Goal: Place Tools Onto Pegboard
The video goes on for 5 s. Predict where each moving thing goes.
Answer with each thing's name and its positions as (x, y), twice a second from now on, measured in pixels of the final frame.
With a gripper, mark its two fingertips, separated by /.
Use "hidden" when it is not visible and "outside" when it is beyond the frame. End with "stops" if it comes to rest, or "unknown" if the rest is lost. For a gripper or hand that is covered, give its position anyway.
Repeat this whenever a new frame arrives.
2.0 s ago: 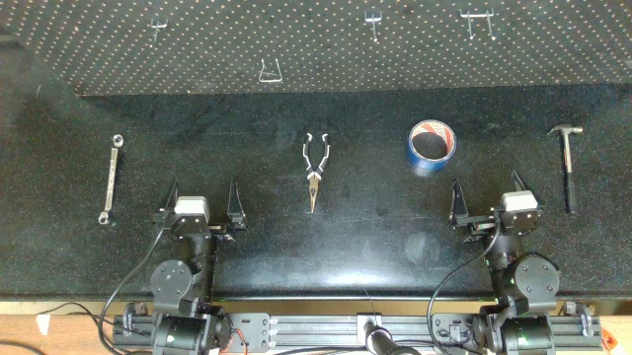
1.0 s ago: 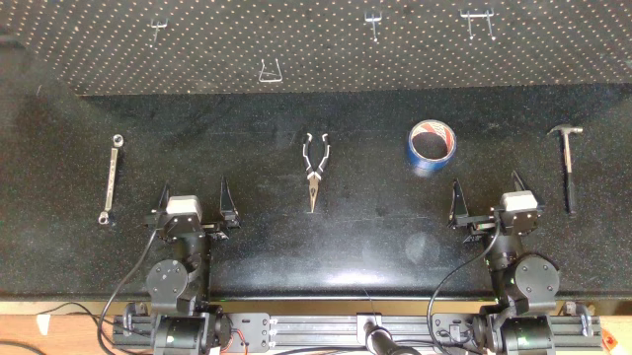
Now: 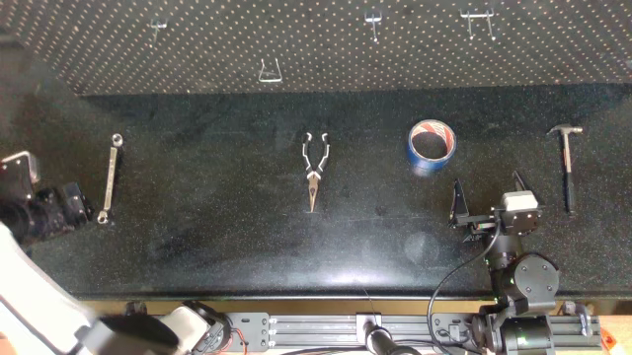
silver wrench: (112, 179) (112, 179) (112, 179) (125, 120) (137, 102) (157, 95) (166, 86) (172, 68) (175, 57) stops
left gripper: (83, 205)/(93, 209) (103, 172)/(128, 172) (109, 170)/(117, 170) (119, 117)/(129, 117) (134, 104)/(143, 102) (154, 98)/(163, 95) (187, 108)/(204, 106) (254, 138)/(291, 139) (295, 156)/(341, 158) (299, 158)/(336, 160) (300, 156)/(335, 157)

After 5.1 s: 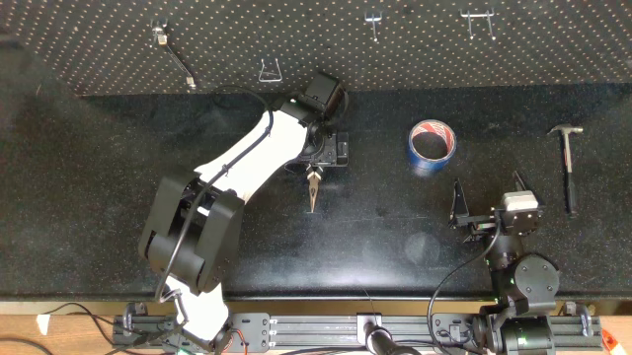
black and white pliers: (315, 171) (315, 171) (287, 159) (259, 147) (258, 121) (264, 91) (269, 67) stops
left gripper: (300, 156)/(335, 156) (303, 155)/(331, 155) (274, 143)/(300, 141) (246, 131)/(269, 127) (229, 114)/(261, 109) (216, 95)/(258, 91) (196, 101)/(247, 92) (148, 199)/(203, 174) (157, 193)/(213, 175) (166, 186)/(222, 176) (175, 179)/(231, 177)
right gripper: (457, 178)/(515, 171) (457, 178)/(515, 171) (457, 178)/(515, 171) (457, 178)/(515, 171) (457, 178)/(515, 171) (457, 178)/(515, 171) (457, 178)/(515, 171) (457, 178)/(515, 171) (437, 168)/(486, 162) (416, 157)/(456, 154) (396, 146)/(427, 146)

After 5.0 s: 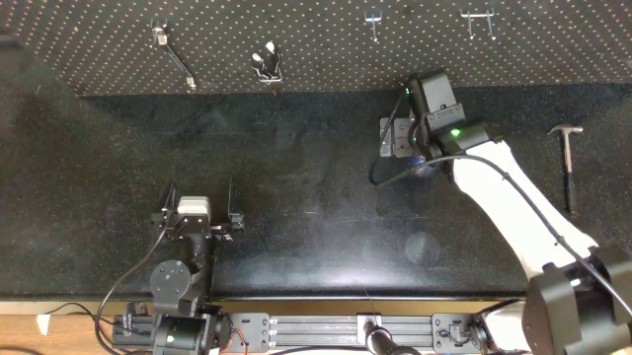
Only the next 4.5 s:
blue tape roll: (432, 145) (432, 140) (381, 44) (373, 37) stops
black-handled hammer: (568, 167) (568, 167) (568, 167) (568, 167) (578, 139) (584, 99) (545, 78) (506, 58) (475, 42) (475, 42)
right gripper: (396, 146)/(427, 146) (407, 140)/(416, 140) (353, 51)/(365, 47) (465, 126)/(494, 125) (560, 156)/(586, 159) (570, 130)/(582, 131) (527, 148)/(556, 145) (485, 167)/(530, 159) (451, 181)/(510, 170) (455, 178)/(513, 171)

